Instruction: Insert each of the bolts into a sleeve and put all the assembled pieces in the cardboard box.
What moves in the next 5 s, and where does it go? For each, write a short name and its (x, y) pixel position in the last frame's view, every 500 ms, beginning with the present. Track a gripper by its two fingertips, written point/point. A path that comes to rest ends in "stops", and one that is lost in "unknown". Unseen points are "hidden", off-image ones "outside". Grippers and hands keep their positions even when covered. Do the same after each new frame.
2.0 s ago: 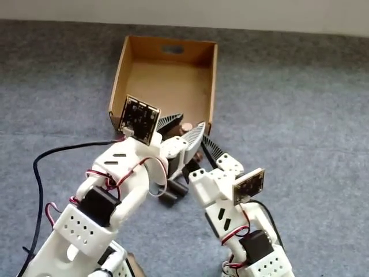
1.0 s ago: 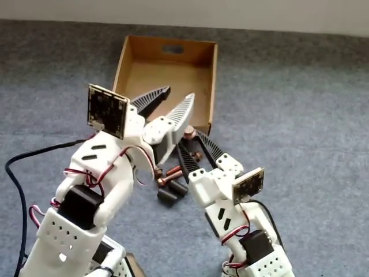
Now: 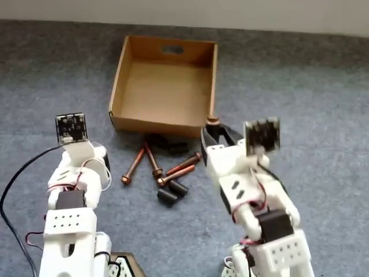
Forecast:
copper bolt: (212, 133) (204, 113) (203, 103) (199, 98) (195, 106) (196, 106) (197, 106) (197, 106) (194, 105) (187, 105) (187, 105)
black sleeve: (212, 130) (204, 111) hidden hidden hidden (196, 100) (196, 100) (197, 100) (194, 99) (187, 99) (187, 99)
left gripper: (94, 145)/(101, 147) (97, 152)/(103, 153) (99, 156)/(105, 156) (100, 158)/(106, 159) stops
right gripper: (204, 128)/(220, 125) (197, 108)/(211, 105) (196, 99)/(210, 96) (193, 94)/(206, 92) (189, 102)/(201, 99) (188, 97)/(205, 94) (200, 93)/(216, 91) (221, 88)/(232, 88) (219, 88)/(229, 88) (212, 88)/(222, 88) (238, 73)/(248, 74)

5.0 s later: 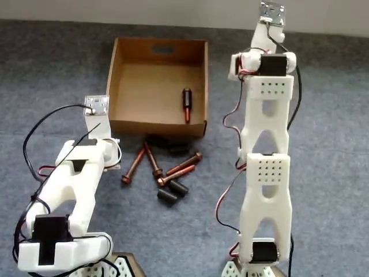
right gripper: (238, 73)/(248, 74) (218, 107)/(229, 106) (199, 142)/(210, 138) (183, 168)/(195, 162) (173, 184)/(186, 176) (164, 199)/(177, 189) (173, 198)/(185, 189) (186, 192)/(198, 184) (199, 186)/(210, 180) (222, 180)/(234, 177) (217, 181)/(230, 177)

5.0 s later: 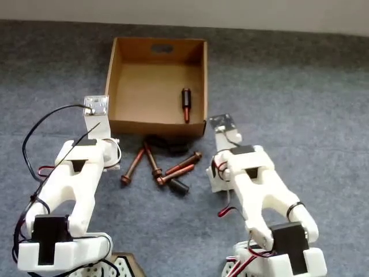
copper bolt: (133, 166) (133, 166) (133, 166) (133, 166) (133, 166) (133, 166) (133, 166) (129, 165) (126, 172) (121, 179) (121, 179)
left gripper: (102, 159)/(108, 159) (102, 159)/(108, 159) (102, 159)/(108, 159) (106, 155)/(114, 156) (110, 155)/(120, 159) (114, 159)/(127, 166) (119, 167)/(132, 175) (118, 170)/(125, 177) (114, 175)/(120, 182) (108, 180)/(114, 187) (106, 177)/(114, 187)

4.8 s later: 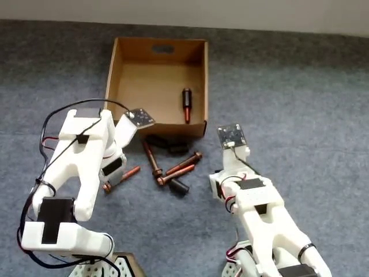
copper bolt: (121, 179) (121, 178) (125, 177) (130, 176) (130, 176) (130, 176) (130, 176) (128, 168) (128, 163) (126, 162) (121, 169)
left gripper: (107, 177)/(114, 186) (105, 177)/(115, 188) (110, 172)/(116, 182) (114, 167)/(117, 177) (112, 159)/(121, 171) (115, 173)/(128, 182) (116, 182)/(128, 175) (116, 176)/(124, 164) (116, 170)/(122, 159) (109, 168)/(116, 156) (107, 168)/(116, 159)

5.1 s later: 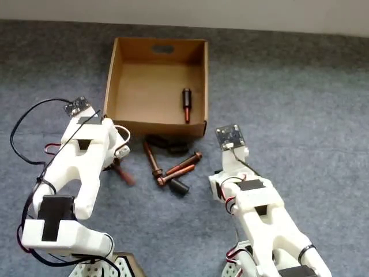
copper bolt: (121, 171) (109, 177) (107, 178) (107, 178) (104, 176) hidden hidden (155, 85) (193, 87) (216, 87) (214, 85)
left gripper: (107, 168)/(116, 160) (105, 168)/(113, 167) (105, 168)/(113, 170) (105, 168)/(113, 171) (104, 164)/(112, 167) (111, 142)/(120, 144) (130, 110)/(141, 111) (149, 77)/(163, 78) (189, 78)/(205, 81) (213, 78)/(227, 81) (211, 75)/(224, 79)
right gripper: (220, 181)/(232, 178) (220, 181)/(232, 178) (220, 181)/(232, 178) (220, 181)/(232, 178) (220, 181)/(232, 178) (216, 169)/(230, 165) (208, 143)/(223, 139) (200, 117)/(217, 112) stops

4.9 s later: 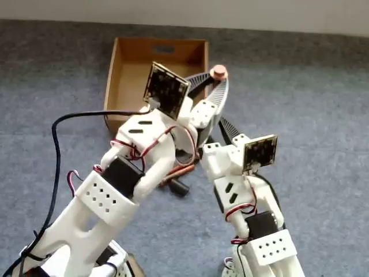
copper bolt: (215, 85) (208, 84) (208, 84) (214, 89) (206, 103) (200, 115) (199, 121) (199, 122) (203, 131) (218, 122) (207, 100)
black sleeve: hidden (211, 119) (211, 119) hidden hidden hidden hidden (200, 122) (203, 130) (219, 120) (207, 96)
left gripper: (212, 76)/(225, 80) (205, 74)/(218, 78) (205, 74)/(218, 78) (212, 80)/(225, 84) (202, 94)/(215, 97) (195, 107)/(208, 110) (187, 110)/(206, 115) (182, 102)/(206, 111) (133, 116)/(147, 120) (106, 145)/(115, 147) (103, 165)/(110, 165)
right gripper: (202, 117)/(219, 114) (202, 117)/(218, 114) (202, 117)/(218, 114) (203, 118)/(219, 115) (197, 121)/(213, 119) (193, 124)/(208, 121) (192, 124)/(207, 121) (193, 123)/(208, 120) (195, 128)/(211, 125) (209, 117)/(227, 114) (198, 97)/(215, 94)

